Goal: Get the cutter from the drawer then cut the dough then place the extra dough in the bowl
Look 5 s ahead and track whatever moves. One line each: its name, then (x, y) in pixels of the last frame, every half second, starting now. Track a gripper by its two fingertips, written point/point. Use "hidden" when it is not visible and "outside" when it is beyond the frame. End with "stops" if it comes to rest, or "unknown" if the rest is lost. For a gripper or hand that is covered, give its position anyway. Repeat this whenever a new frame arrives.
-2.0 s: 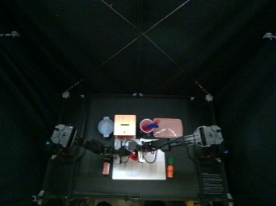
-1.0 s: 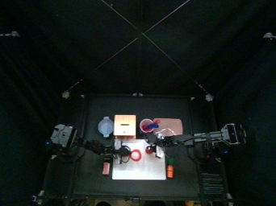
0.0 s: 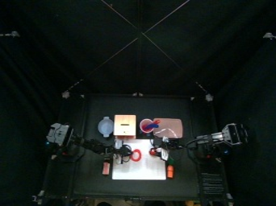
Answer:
red dough ring: (136, 155) (136, 156) (135, 156) (134, 156) (134, 156) (134, 156) (134, 156) (135, 154) (136, 143) (128, 128) (113, 122)
left gripper: (133, 153)/(133, 151) (134, 154)/(132, 149) (133, 156)/(132, 149) (132, 158)/(132, 150) (131, 157)/(132, 151) (130, 155)/(131, 153) (131, 155)/(131, 153) (131, 154)/(132, 152) (134, 143)/(134, 141) (127, 127)/(127, 125) (112, 120)/(112, 118)

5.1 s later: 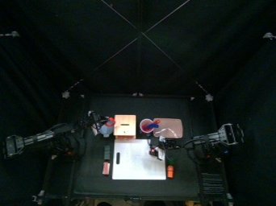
red dough ring: (110, 122) (107, 127) (108, 126) (108, 127) stops
left gripper: (109, 119)/(108, 117) (107, 126)/(106, 123) (107, 124)/(106, 122) (108, 125)/(104, 121) (108, 125)/(104, 122) (108, 125)/(105, 122) (107, 124)/(106, 122) (108, 125)/(104, 121) (109, 126)/(105, 122) (110, 128)/(106, 122) (109, 124)/(106, 122)
right gripper: (150, 154)/(149, 145) (142, 150)/(142, 143) (141, 149)/(141, 142) (141, 149)/(141, 142) stops

